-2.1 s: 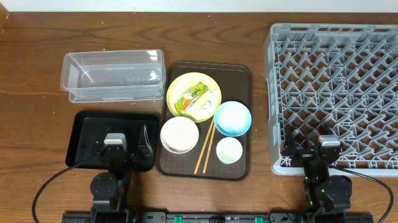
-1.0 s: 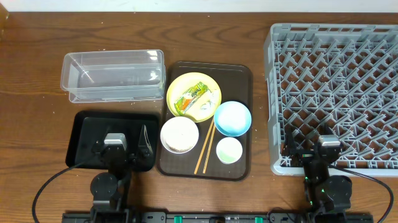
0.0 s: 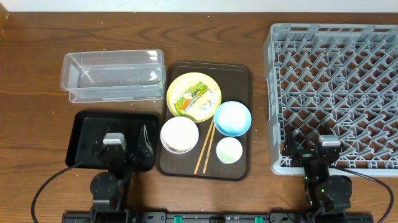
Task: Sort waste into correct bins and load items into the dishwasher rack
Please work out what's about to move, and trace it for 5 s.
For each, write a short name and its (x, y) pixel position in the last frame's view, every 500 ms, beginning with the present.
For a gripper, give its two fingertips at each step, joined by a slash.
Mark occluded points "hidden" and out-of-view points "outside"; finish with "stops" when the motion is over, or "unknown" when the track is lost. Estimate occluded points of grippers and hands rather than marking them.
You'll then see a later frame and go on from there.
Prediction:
green and yellow snack wrapper: (191, 98) (191, 98) (191, 98) (191, 98) (191, 98) (191, 98) (191, 98) (191, 98) (191, 98) (188, 89) (179, 66)
robot's left gripper: (112, 127)/(144, 127) (111, 122)/(144, 120) (125, 123)/(156, 121) (125, 132)/(156, 130) (126, 109)/(157, 107) (164, 80)/(191, 85) (178, 91)/(200, 102) (180, 94)/(200, 105) (182, 99)/(197, 107) (188, 103)/(190, 104) (178, 80)/(180, 81)
robot's right gripper: (289, 127)/(323, 126) (302, 121)/(339, 124) (300, 115)/(337, 116) (298, 116)/(335, 117) stops

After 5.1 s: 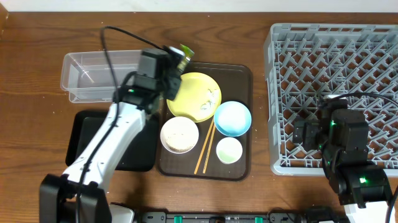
green and yellow snack wrapper: (177, 62) (132, 51) (134, 60) (137, 70) (137, 70) (137, 70) (137, 70) (137, 70) (137, 70) hidden (137, 70)
crumpled white tissue: (210, 100) (210, 100) (210, 100) (210, 100) (210, 100) (210, 100) (209, 99) (209, 96) (208, 94) (156, 57) hidden
robot's left gripper: (168, 73)/(170, 74) (127, 63)/(129, 63) (125, 72)/(137, 75) (120, 66)/(139, 70) (168, 89)/(185, 93) (195, 106)/(210, 112) (196, 108)/(211, 114) (203, 108)/(207, 110) (202, 103)/(203, 103) (148, 69)/(149, 69) (112, 73)/(125, 72)

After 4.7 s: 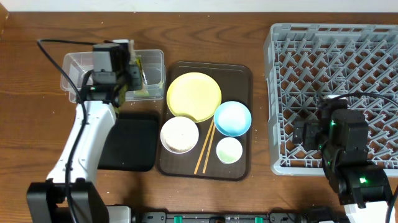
crumpled white tissue: (129, 55) hidden hidden (123, 77) stops
white bowl: (180, 134) (180, 134) (180, 134) (180, 134) (180, 134) (180, 134) (178, 133) (172, 131) (153, 127) (141, 127) (139, 126)
leftover rice: (180, 139) (180, 139) (180, 139) (180, 139) (180, 139) (180, 139) (178, 137) (172, 135) (151, 132) (136, 132) (131, 134)
robot's left gripper: (128, 71)/(129, 71) (110, 73)/(124, 72) (143, 106)/(157, 106) (182, 127)/(196, 129) (191, 137)/(204, 138) (196, 135)/(202, 136) (198, 136)/(199, 136) (195, 136)/(195, 136) (165, 123)/(166, 123) (145, 122)/(146, 121) (141, 118)/(141, 118)

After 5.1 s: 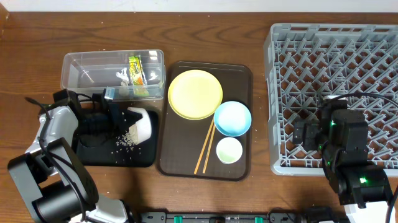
white bowl: (139, 126) (140, 119) (140, 120) (134, 111) (130, 110) (130, 111) (131, 112) (132, 113) (128, 108) (142, 113) (159, 120)
robot's left gripper: (141, 116)/(141, 116) (140, 110)/(140, 110) (138, 111)/(138, 111) (127, 102)/(127, 102) (121, 102)/(120, 101) (120, 102)/(120, 101) (120, 102)/(120, 101) (120, 102)/(120, 101) (119, 100)/(119, 99) (119, 98)/(119, 98) (169, 119)/(170, 119)

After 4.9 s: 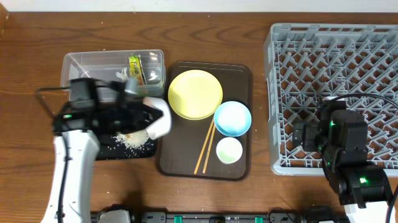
white bowl: (156, 118) (173, 134) (180, 136) stops
pale green-white cup: (229, 151) (229, 151) (229, 151) (229, 151) (229, 151) (225, 140) (219, 117) (218, 96) (224, 100) (227, 102) (228, 102)
robot's left gripper: (163, 114)/(163, 114) (191, 137)/(192, 138) (196, 142)/(200, 143) (194, 126)/(206, 130) (215, 142)/(226, 148) (222, 152)/(223, 152) (201, 105)/(201, 105) (213, 100)/(214, 100) (221, 107)/(221, 106) stops
robot's right gripper: (297, 121)/(334, 121) (297, 121)/(334, 121) (297, 121)/(334, 121) (297, 121)/(334, 121) (297, 121)/(334, 121) (297, 122)/(333, 122) (286, 108)/(321, 106) (239, 126)/(256, 112) (226, 119)/(234, 95) (226, 119)/(231, 98) (227, 115)/(230, 99)

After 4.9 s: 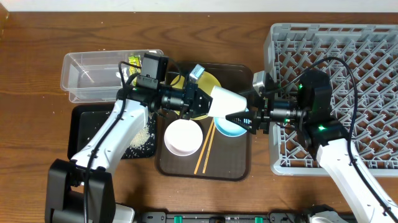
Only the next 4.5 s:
pale green-white cup: (228, 103) (227, 101) (251, 96) (312, 100) (345, 125) (348, 133) stops
robot's left gripper: (222, 108)/(222, 108) (220, 108)/(222, 106) (187, 104)/(194, 101) (154, 109)/(164, 106) (152, 108)/(161, 106) (152, 109)/(161, 106) (150, 111)/(162, 108) stops
robot's right gripper: (227, 116)/(231, 98) (227, 113)/(231, 98) (250, 105)/(261, 98) (312, 104)/(331, 107) (344, 129)/(364, 138) (342, 132)/(361, 141) (339, 130)/(363, 142) (348, 117)/(358, 122) (352, 130)/(352, 130) (356, 129)/(356, 129)

